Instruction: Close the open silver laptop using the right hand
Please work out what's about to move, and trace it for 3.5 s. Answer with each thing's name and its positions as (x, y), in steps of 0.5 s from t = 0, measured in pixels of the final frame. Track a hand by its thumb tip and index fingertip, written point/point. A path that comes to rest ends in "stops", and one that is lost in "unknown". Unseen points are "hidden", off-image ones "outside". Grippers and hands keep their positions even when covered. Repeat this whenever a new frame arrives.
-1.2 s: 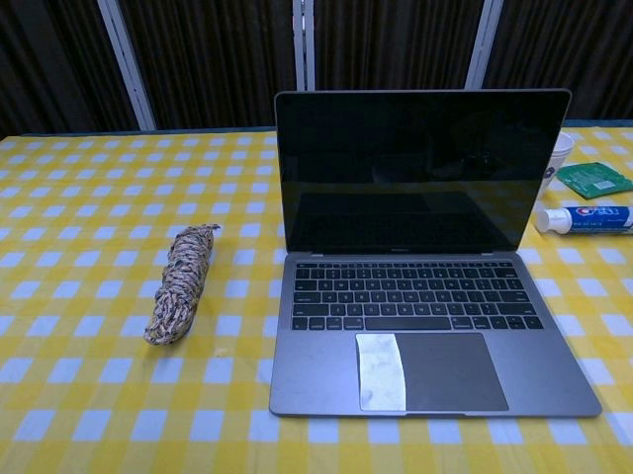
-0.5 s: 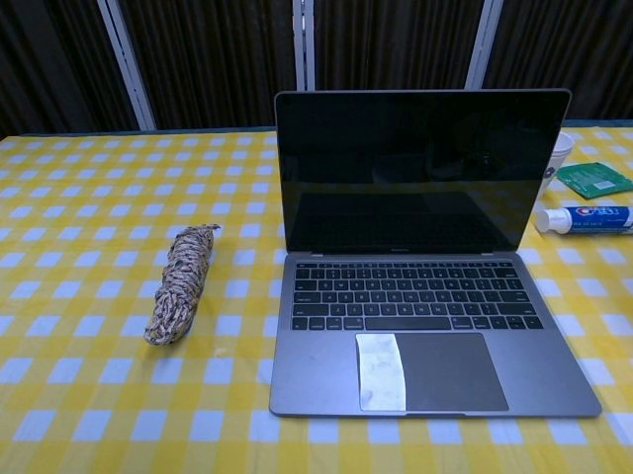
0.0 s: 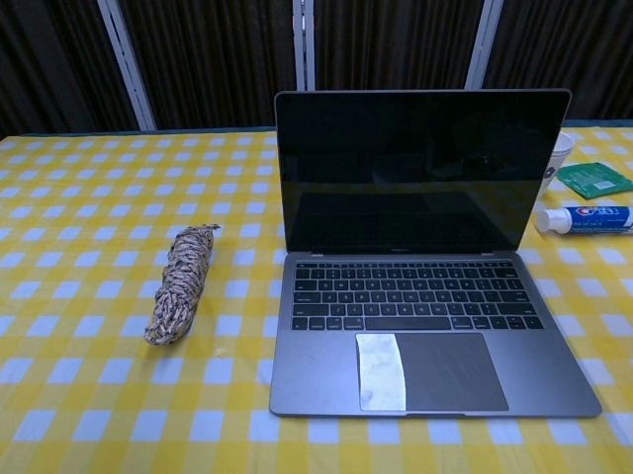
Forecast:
silver laptop: (424, 257) (424, 257) (425, 258) (427, 268) (430, 301) (432, 332) (430, 336) (425, 338)
right robot hand: outside (497, 29)/(430, 52) (490, 43)/(422, 74) (483, 71)/(410, 111) (488, 142)/(403, 186) (501, 238)/(412, 277) (519, 309)/(438, 341) (529, 341)/(446, 361)

